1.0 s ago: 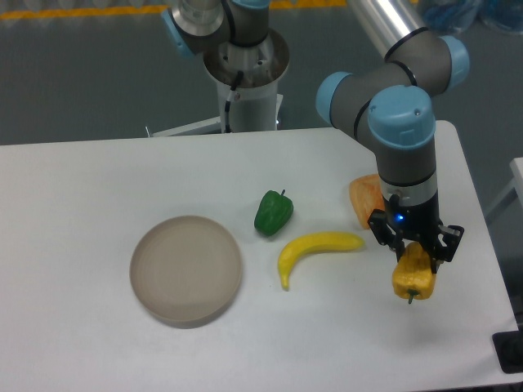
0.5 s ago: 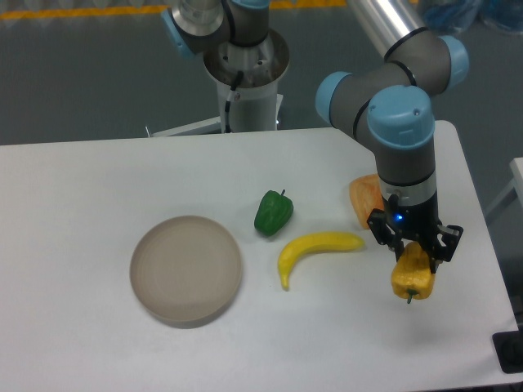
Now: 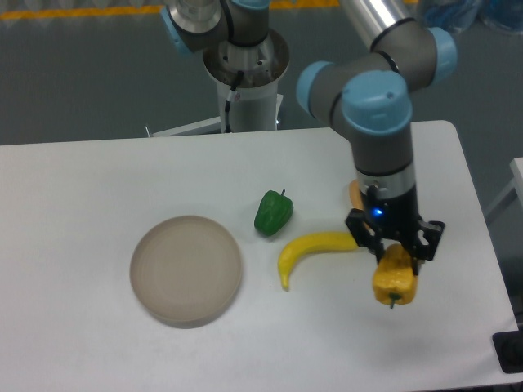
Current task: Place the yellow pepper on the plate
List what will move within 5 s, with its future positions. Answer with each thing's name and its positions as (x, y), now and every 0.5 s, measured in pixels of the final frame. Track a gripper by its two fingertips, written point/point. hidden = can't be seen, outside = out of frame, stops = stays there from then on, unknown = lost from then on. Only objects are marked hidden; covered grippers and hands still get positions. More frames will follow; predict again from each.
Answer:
yellow pepper: (395, 276) (302, 269) (229, 257) (203, 260) (194, 262) (191, 265) stops
gripper: (411, 273)/(389, 268) (315, 262)/(293, 260) (228, 252)/(209, 249) (217, 253)/(201, 248) (203, 264)/(186, 259) (201, 264)/(185, 259) (201, 263)/(185, 258) (201, 263)/(185, 257) (208, 264)/(177, 253) (217, 266)/(174, 252) (323, 256)/(274, 246)

